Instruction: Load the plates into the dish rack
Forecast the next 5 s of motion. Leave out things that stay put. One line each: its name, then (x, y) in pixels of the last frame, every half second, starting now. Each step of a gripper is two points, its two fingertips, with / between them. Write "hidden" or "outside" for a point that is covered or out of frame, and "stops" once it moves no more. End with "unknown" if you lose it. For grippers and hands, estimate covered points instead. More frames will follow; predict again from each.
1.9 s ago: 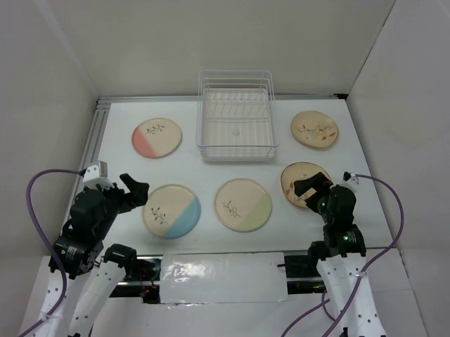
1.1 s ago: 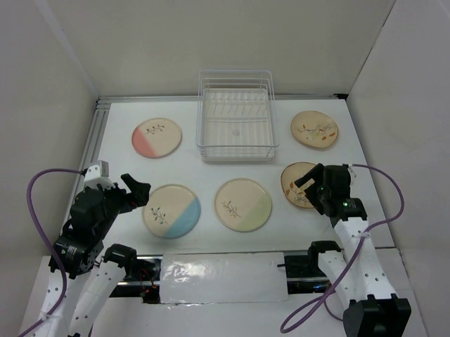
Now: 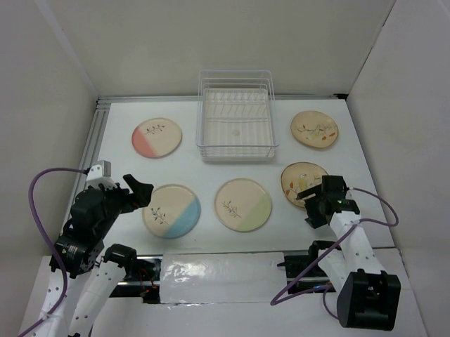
tan bird-pattern plate: (306, 185) (306, 185) (306, 183) (306, 180) (309, 179) (318, 172) (331, 145) (323, 114) (282, 85) (264, 79) (255, 84)
robot's right gripper: (298, 199)/(306, 219) (301, 196)/(305, 215) (303, 193)/(305, 208) (305, 201)/(305, 202) (312, 199)/(312, 200) (325, 189)/(326, 190) (341, 160)/(341, 161) (338, 128)/(339, 128) (295, 91)/(296, 91) (280, 75)/(281, 75) (271, 79)/(272, 79)

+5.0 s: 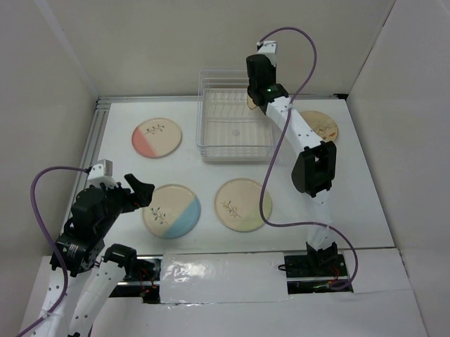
tan bird-pattern plate: (255, 85) hidden hidden (248, 93) stops
robot's right gripper: (270, 79)/(271, 79) (257, 85)/(258, 85) (242, 87)/(254, 85) (232, 79)/(255, 78) (318, 74)/(336, 92) (330, 120)/(338, 139) (324, 136)/(331, 153) (322, 142)/(328, 158) (321, 137)/(325, 149) (322, 142)/(322, 143) (320, 143)/(321, 143)

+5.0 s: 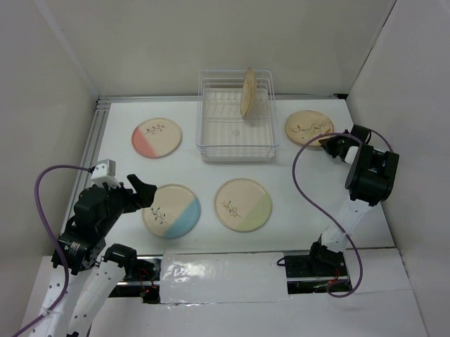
tan bird-pattern plate: (309, 128) (310, 123) (313, 87) (269, 60) (264, 65) (279, 53) (280, 53) (267, 77) (260, 89) (259, 93) (259, 93)
robot's right gripper: (320, 143)/(321, 143) (323, 133)/(323, 134) (327, 97)/(328, 97) (290, 66)/(291, 66) (280, 67)/(281, 67) (293, 57)/(294, 57) (296, 55)/(297, 55) (284, 73)/(285, 73) (270, 83)/(271, 83) (264, 90)/(265, 90) (257, 82)/(270, 83)

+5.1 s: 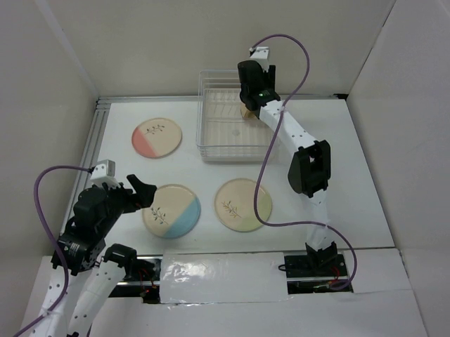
cream and blue plate: (172, 211) (172, 211) (172, 211) (172, 211) (173, 210) (178, 208) (183, 206) (184, 200) (183, 200) stops
robot's left gripper: (133, 189)/(155, 185) (144, 194)/(166, 189) (146, 210)/(167, 202) (148, 237)/(164, 224) (155, 236)/(165, 226) (162, 230)/(164, 228) (160, 221)/(161, 220) (161, 215)/(162, 214) (162, 214)/(162, 213) (159, 216)/(160, 215) (162, 221)/(162, 221)
robot's right gripper: (256, 83)/(272, 83) (260, 108)/(286, 113) (246, 176)/(266, 179) (228, 191)/(247, 191) (221, 201)/(238, 202) (216, 203)/(231, 209) (205, 217)/(218, 226) (195, 220)/(207, 231) (184, 213)/(193, 225) (180, 210)/(187, 220) (184, 207)/(189, 215)

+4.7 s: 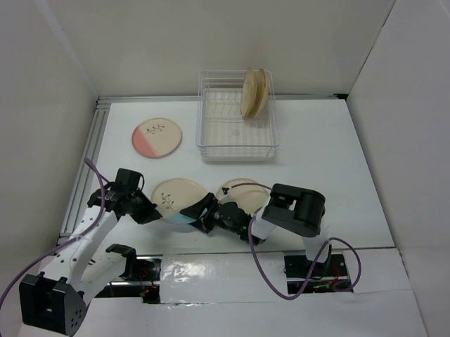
cream and blue plate: (181, 201) (179, 202) (178, 201) (178, 196) (184, 170) (206, 110) (218, 87) (221, 86) (217, 90) stops
robot's left gripper: (159, 217)/(160, 216) (162, 223)/(163, 223) (165, 226)/(165, 226) (154, 219)/(172, 207) (144, 186)/(165, 175) (141, 175)/(162, 166) (145, 182)/(166, 173) (146, 182)/(167, 173) (147, 182)/(168, 173) (148, 181)/(169, 174) (163, 197)/(181, 192)
robot's right gripper: (181, 210)/(188, 219) (184, 207)/(188, 213) (185, 207)/(187, 209) (185, 204)/(187, 205) (192, 178)/(195, 178) (215, 112)/(219, 112) (225, 92)/(229, 92) (225, 85)/(228, 86) (219, 93)/(222, 94) (208, 88)/(224, 90) (230, 78)/(251, 85)

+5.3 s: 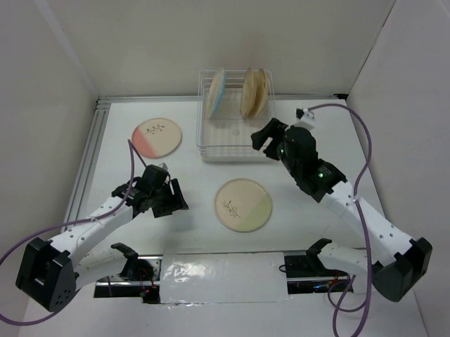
robot's left gripper: (171, 212)/(187, 207) (189, 217)/(203, 211) (206, 215)/(219, 210) (218, 216)/(223, 214) (218, 216)/(219, 215) (211, 208)/(212, 208) (212, 206)/(212, 205) (214, 204)/(215, 203) (217, 206)/(218, 205) (217, 213)/(218, 213) (224, 218)/(224, 217)
robot's right gripper: (253, 134)/(271, 141) (263, 176)/(277, 184) (262, 192)/(275, 200) (262, 199)/(273, 208) (259, 211)/(267, 222) (255, 214)/(263, 229) (254, 212)/(260, 228) (252, 212)/(258, 229) (252, 205)/(258, 221) (252, 201)/(258, 214) (253, 204)/(261, 211)

